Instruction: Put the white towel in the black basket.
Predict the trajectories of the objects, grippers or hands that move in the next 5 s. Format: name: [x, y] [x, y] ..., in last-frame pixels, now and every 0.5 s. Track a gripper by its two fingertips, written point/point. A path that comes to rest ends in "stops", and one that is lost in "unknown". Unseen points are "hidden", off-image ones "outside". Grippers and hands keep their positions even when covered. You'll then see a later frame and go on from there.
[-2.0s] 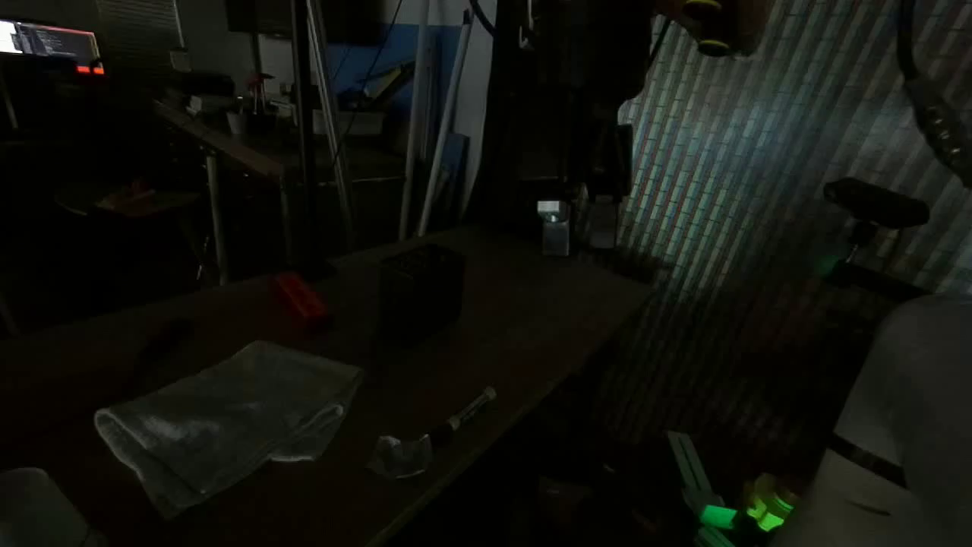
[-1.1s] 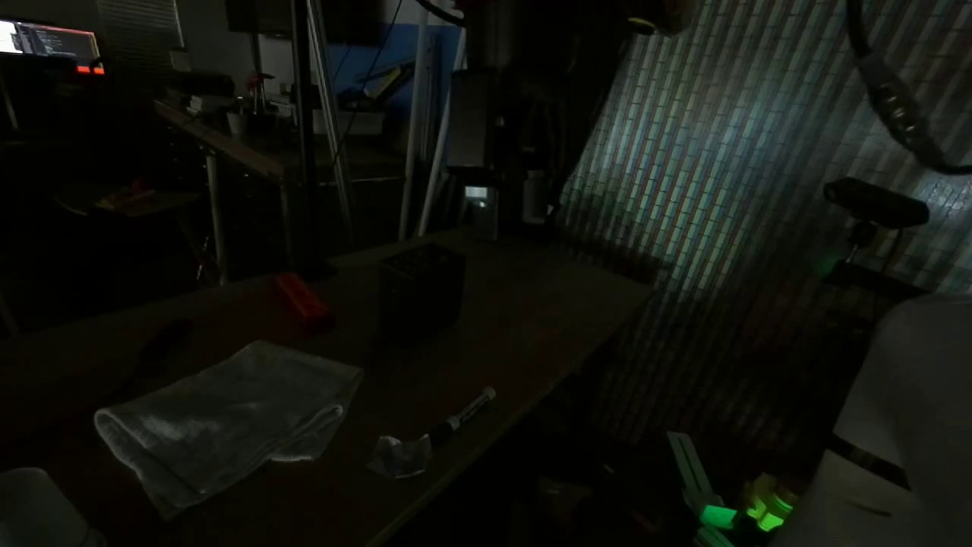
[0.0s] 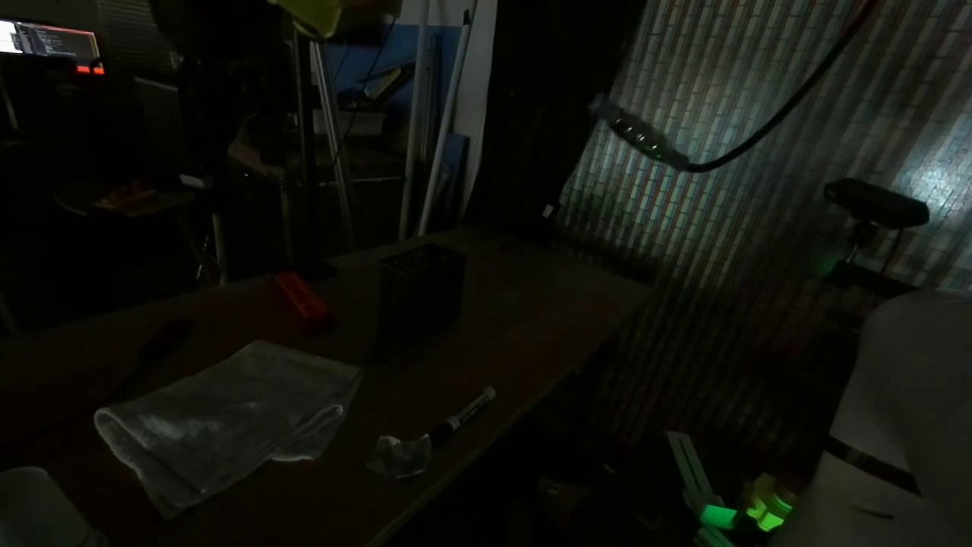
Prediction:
white towel: [228, 421] [228, 421] [228, 421] [228, 422] [223, 439] [231, 437] [283, 368] [365, 253] [409, 210] [408, 239] [415, 251]
gripper: [272, 162]/[221, 206] [230, 244]/[188, 295] [247, 332]/[211, 382] [252, 386]/[219, 436] [236, 421]/[218, 442] [229, 453]/[229, 453] [272, 362]/[272, 362] [372, 235]/[372, 235] [409, 209]/[409, 209] [410, 246]/[410, 246] [421, 258]/[421, 258]

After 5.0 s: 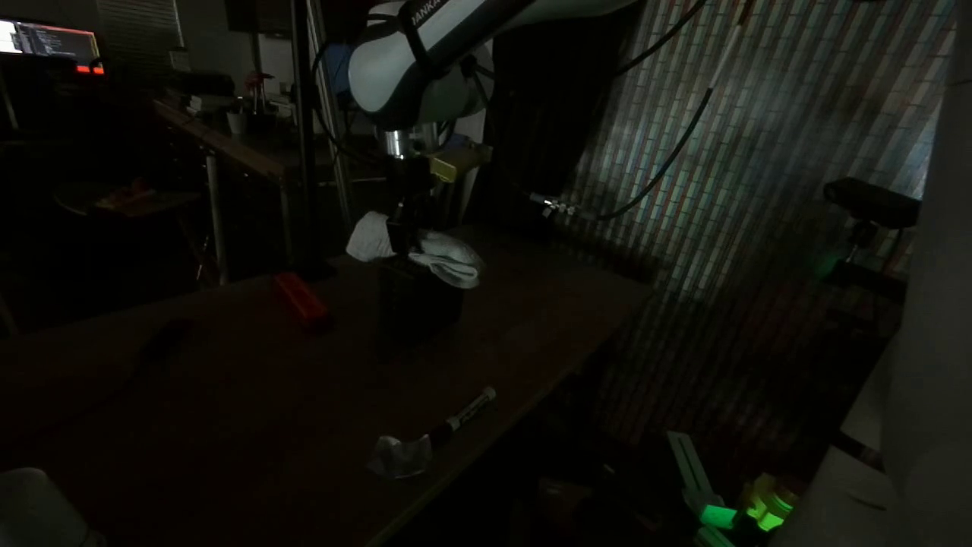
gripper: [421, 258]/[421, 258] [414, 274]/[414, 274] [415, 282]/[415, 282] [419, 274]/[405, 283] [428, 237]/[402, 251] [431, 219]/[411, 230] [428, 225]/[424, 228] [425, 237]/[425, 237] [421, 253]/[421, 253] [422, 265]/[421, 265] [413, 282]/[413, 283]

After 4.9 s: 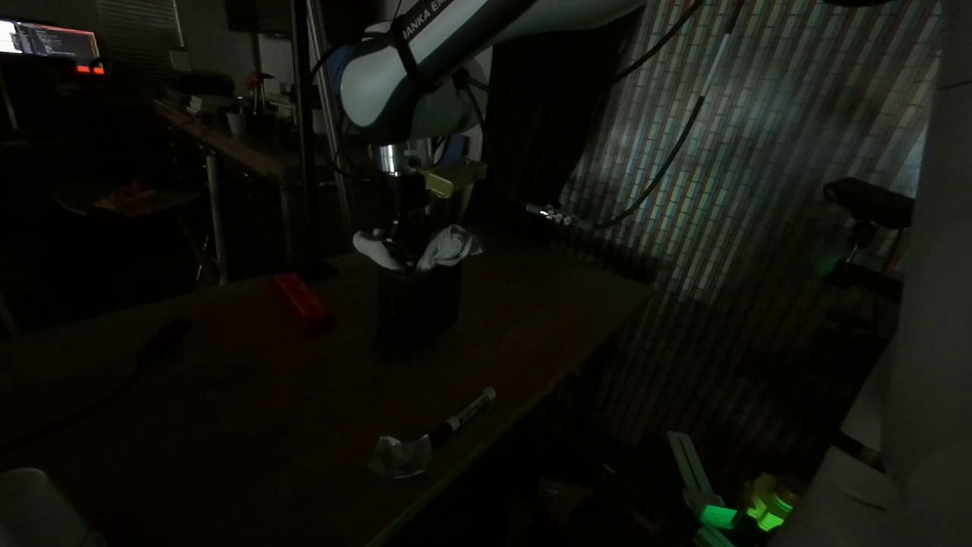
white towel: [418, 257] [412, 260] [403, 267] stops
gripper: [416, 276]/[416, 277] [409, 290]/[409, 290] [399, 301]/[399, 301] [399, 286]/[399, 286] [411, 234]/[411, 234] [437, 239]/[437, 239] [444, 258]/[443, 258] [435, 264]/[435, 265] [427, 266]/[427, 266] stops

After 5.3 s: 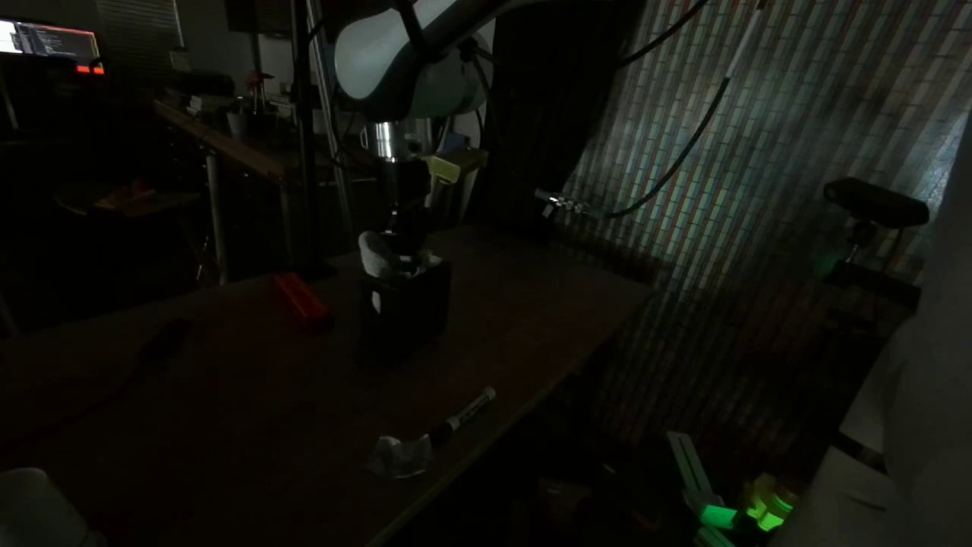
white towel: [398, 273] [398, 284] [398, 290] [398, 289] [398, 289] [398, 289] [398, 289] [399, 292] [399, 294] stops
gripper: [414, 273]/[413, 273] [413, 298]/[413, 298] [415, 309]/[415, 309] [416, 277]/[416, 277] [398, 217]/[398, 218] [365, 211]/[365, 211] [371, 241]/[371, 241] [386, 254]/[386, 254] [393, 261]/[393, 261] [397, 271]/[397, 271] [401, 284]/[401, 284]

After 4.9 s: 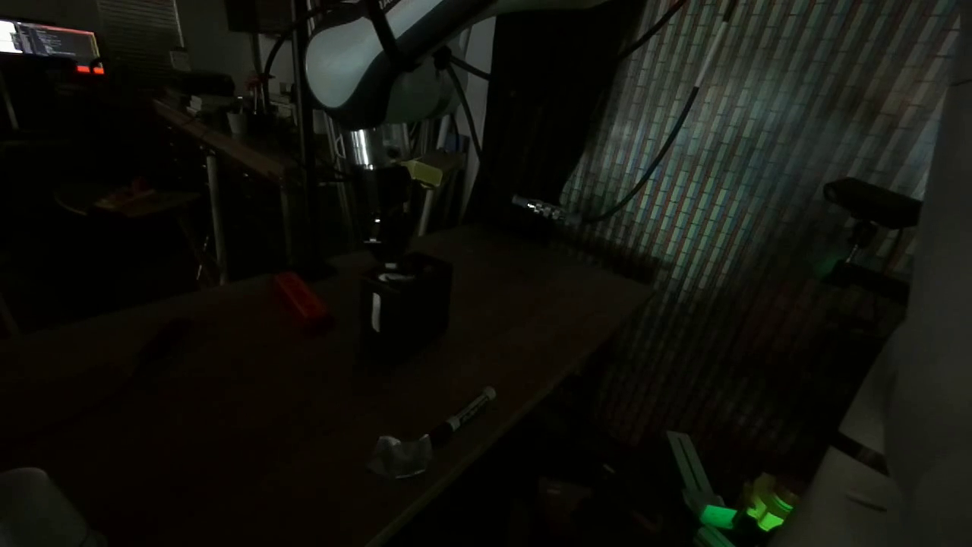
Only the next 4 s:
white towel: [399, 299] [399, 304] [399, 308] [398, 311] [399, 311] [406, 314] [415, 315] stops
black basket: [406, 304] [405, 304] [404, 307] [403, 309] [403, 310] [410, 313] [419, 316] stops
gripper: [400, 280]/[400, 280] [402, 300]/[402, 300] [404, 312]/[403, 312] [402, 320]/[402, 320] [402, 324]/[402, 324] [413, 322]/[413, 322] [436, 286]/[435, 287] [458, 246]/[458, 246] [477, 239]/[477, 240]

